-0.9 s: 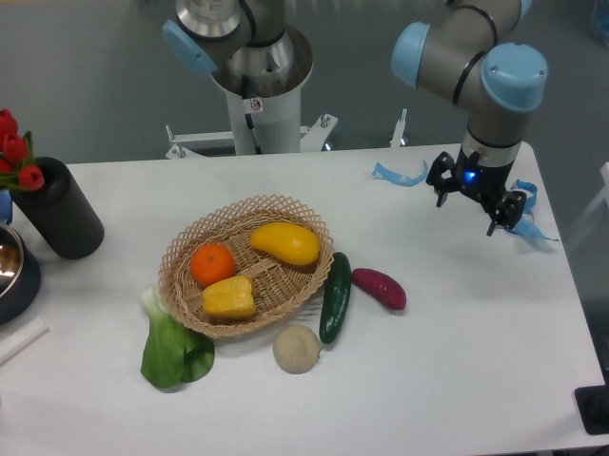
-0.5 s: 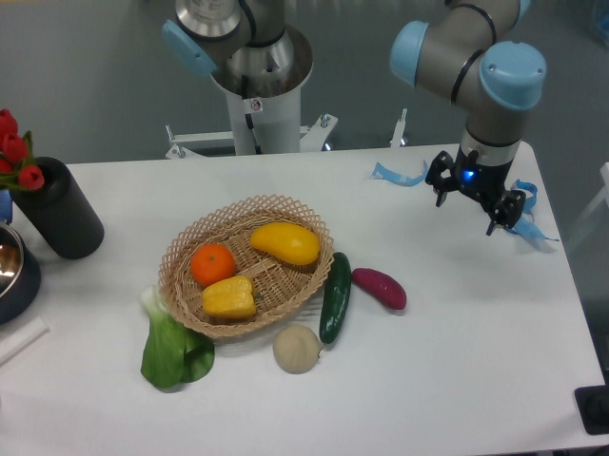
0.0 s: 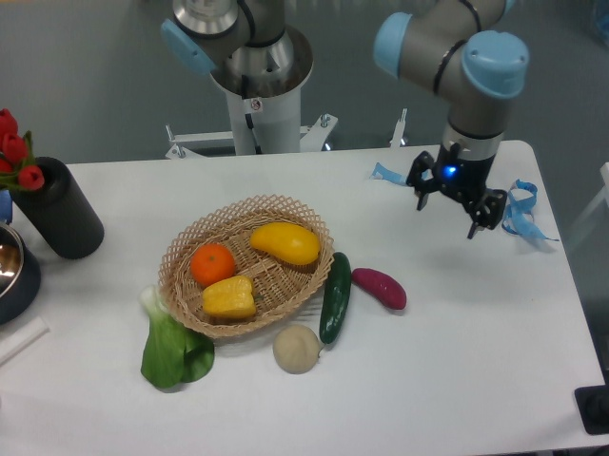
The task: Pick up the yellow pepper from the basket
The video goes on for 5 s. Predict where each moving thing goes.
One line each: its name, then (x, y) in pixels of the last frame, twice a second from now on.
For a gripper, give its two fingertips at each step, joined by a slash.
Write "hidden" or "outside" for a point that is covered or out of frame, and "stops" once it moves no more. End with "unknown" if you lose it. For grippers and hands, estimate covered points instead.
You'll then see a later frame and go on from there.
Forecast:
yellow bell pepper: (229, 298) (229, 298) (229, 298) (229, 298) (229, 298) (229, 298) (229, 298) (228, 300) (226, 303) (229, 294) (285, 282)
gripper: (470, 233)/(423, 207) (414, 262)/(368, 234) (338, 293)/(299, 259) (289, 310)/(259, 271) (273, 312)/(247, 272) (265, 313)/(240, 272) (259, 314)/(234, 273) (257, 319)/(233, 279) (249, 313)/(236, 290) (251, 304)/(236, 282) (304, 288)/(283, 267)

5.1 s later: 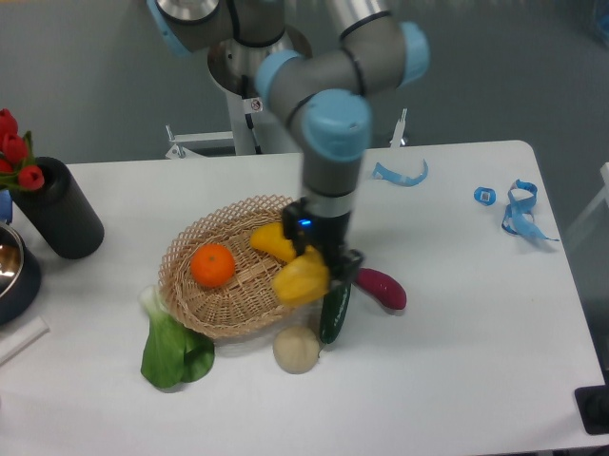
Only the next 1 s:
yellow bell pepper: (301, 279) (381, 264) (425, 251)
gripper: (325, 284)/(303, 265) (413, 263)/(385, 250) (452, 249)/(423, 236)

